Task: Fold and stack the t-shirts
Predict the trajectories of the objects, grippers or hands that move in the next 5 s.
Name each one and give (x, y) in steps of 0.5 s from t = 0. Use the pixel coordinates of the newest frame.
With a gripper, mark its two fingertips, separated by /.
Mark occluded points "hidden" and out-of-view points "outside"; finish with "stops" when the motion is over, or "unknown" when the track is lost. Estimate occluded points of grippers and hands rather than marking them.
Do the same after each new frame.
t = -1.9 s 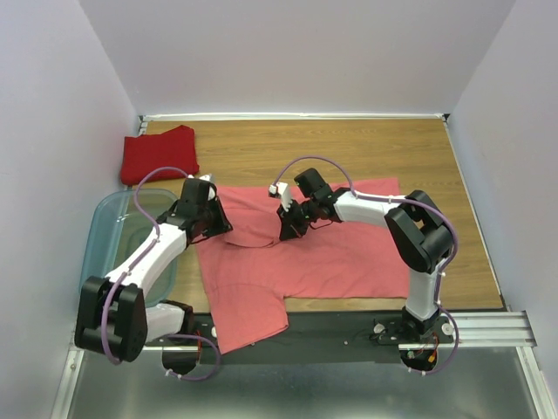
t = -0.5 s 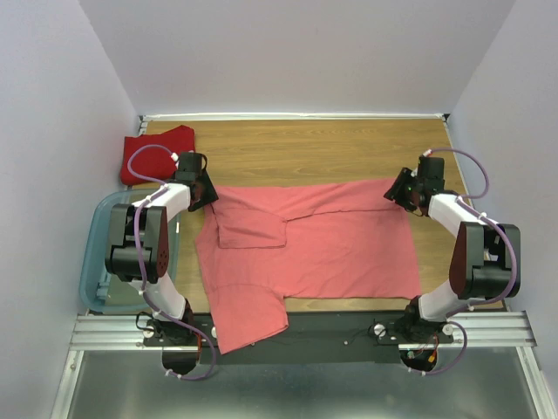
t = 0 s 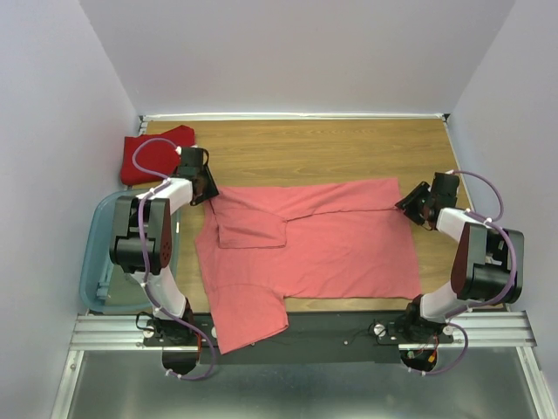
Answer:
pink t-shirt: (299, 251) (299, 251) (299, 251) (299, 251) (299, 251) (301, 244) (306, 227) (319, 209) stops
robot's left gripper: (208, 196)/(215, 193) (207, 191)/(211, 190) (208, 191)/(208, 191) (206, 191)/(206, 191) (202, 186)/(211, 182) (217, 191)/(225, 188) (226, 167)/(230, 165) (226, 153)/(238, 149) (229, 159)/(243, 156) (240, 199)/(253, 196) (246, 200)/(256, 197)
robot's right gripper: (397, 204)/(405, 211) (398, 202)/(402, 207) (401, 206)/(401, 206) (408, 208)/(408, 208) (407, 187)/(411, 192) (374, 183)/(378, 186) (382, 169)/(386, 173) (390, 153)/(395, 160) (347, 164)/(354, 168) (302, 200)/(307, 203) (303, 200)/(308, 204)

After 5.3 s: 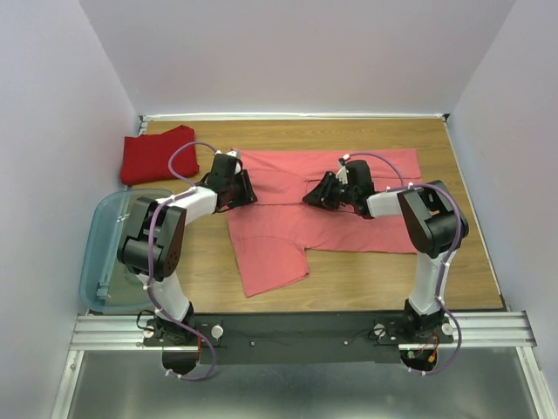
robot's left gripper: (248, 201)/(257, 199) (247, 199)/(255, 197) (244, 195)/(251, 193) (251, 196)/(254, 195) (254, 193)/(254, 193) (255, 197)/(255, 197) (253, 207)/(253, 207) (234, 203)/(247, 200) (228, 234)/(235, 232) stops
robot's right gripper: (304, 199)/(309, 202) (304, 197)/(309, 201) (304, 197)/(309, 200) (304, 197)/(308, 200) (306, 200)/(306, 200) (311, 199)/(311, 199) (311, 198)/(311, 198) (328, 188)/(338, 191) (388, 219)/(404, 227) (394, 223)/(410, 233) (394, 221)/(409, 230)

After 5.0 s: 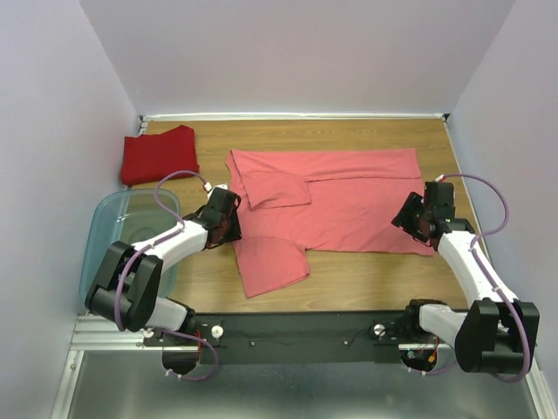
pink t-shirt: (319, 209) (319, 209) (319, 209) (319, 209) (319, 209) (319, 209) (318, 205) (317, 198) (316, 190) stops
robot's left gripper: (228, 236)/(239, 235) (235, 235)/(235, 235) (234, 237)/(234, 237) (234, 236)/(234, 236) (237, 237)/(237, 237) (237, 237)/(237, 237) (232, 233)/(232, 233) (226, 203)/(226, 203) (225, 202)/(225, 202) (224, 197)/(224, 197) (225, 189)/(225, 189)
robot's right gripper: (394, 221)/(409, 230) (393, 219)/(408, 228) (397, 226)/(413, 236) (419, 242)/(432, 255) (423, 248)/(432, 259) (429, 254)/(429, 254) (435, 230)/(435, 230) (438, 202)/(438, 202) (428, 193)/(428, 193) (423, 191)/(423, 191) (422, 192)/(423, 192)

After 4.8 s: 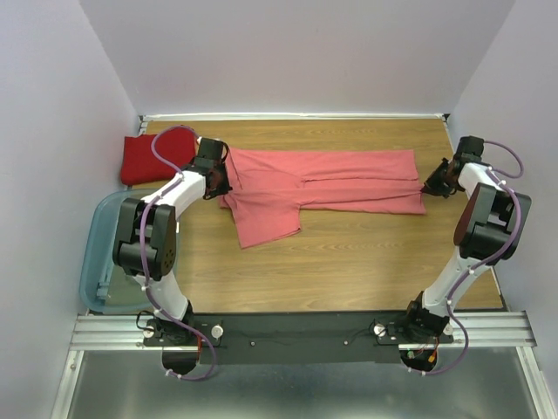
pink t-shirt: (314, 188) (313, 187) (313, 186) (312, 186) (315, 182) (318, 180) (318, 180) (318, 180) (318, 180) (316, 195) (312, 210)
robot's left gripper: (224, 191)/(224, 191) (213, 189)/(229, 186) (236, 205)/(254, 204) (251, 228)/(263, 228) (257, 222)/(257, 222) (257, 158)/(257, 158) (255, 150)/(259, 150) (246, 147)/(262, 147) (235, 180)/(237, 179) (235, 210)/(238, 209) (224, 219)/(238, 214)
robot's right gripper: (423, 191)/(423, 191) (417, 186)/(425, 193) (391, 176)/(408, 186) (376, 195)/(394, 204) (374, 194)/(392, 203) (370, 196)/(387, 204) (365, 202)/(382, 210) (366, 197)/(384, 205) (378, 191)/(389, 198) (394, 203)/(402, 213) (378, 204)/(389, 215)

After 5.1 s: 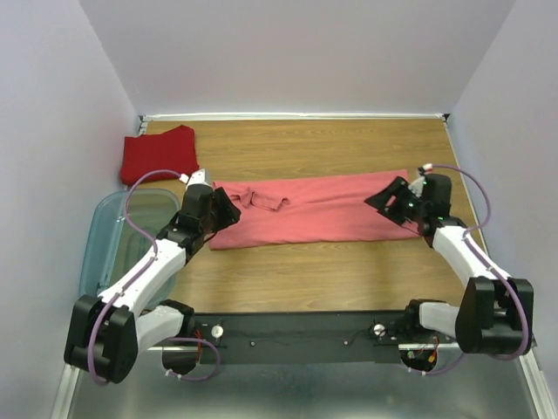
robot's left gripper: (226, 216)/(240, 211) (237, 209)/(250, 202) (240, 204)/(251, 198) (241, 206)/(251, 200) (241, 208)/(251, 202) (244, 203)/(251, 199) (241, 205)/(247, 201) (243, 204)/(248, 199) (246, 202)/(246, 202) (242, 194)/(242, 194) (233, 197)/(233, 197)
robot's right gripper: (366, 200)/(378, 209) (292, 197)/(301, 203) (277, 201)/(283, 204) (271, 207)/(276, 210) (272, 206)/(272, 206) (274, 205)/(274, 205) stops

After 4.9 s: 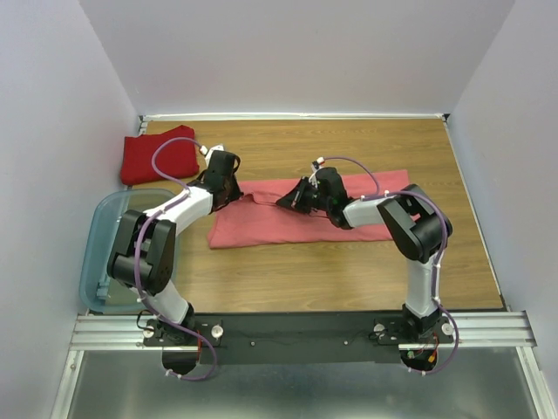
pink t-shirt: (312, 210) (312, 210) (312, 210) (312, 210) (312, 210) (318, 208) (320, 205) (319, 203) (335, 193) (362, 181) (362, 181)
robot's left gripper: (235, 193)/(235, 193) (229, 197)/(229, 197) (226, 186)/(226, 186) (214, 188)/(231, 187) (233, 184)/(240, 183) (237, 188)/(244, 186) (202, 152)/(222, 147) (161, 195)/(191, 187) (164, 191)/(195, 185) stops
robot's right gripper: (277, 203)/(277, 203) (282, 206)/(282, 206) (280, 202)/(280, 202) (282, 203)/(287, 204) (276, 184)/(280, 185) (288, 193)/(291, 195) (276, 196)/(286, 193) (246, 231)/(254, 224) (251, 183)/(261, 180) (319, 161)/(330, 161) (375, 208)/(381, 210)

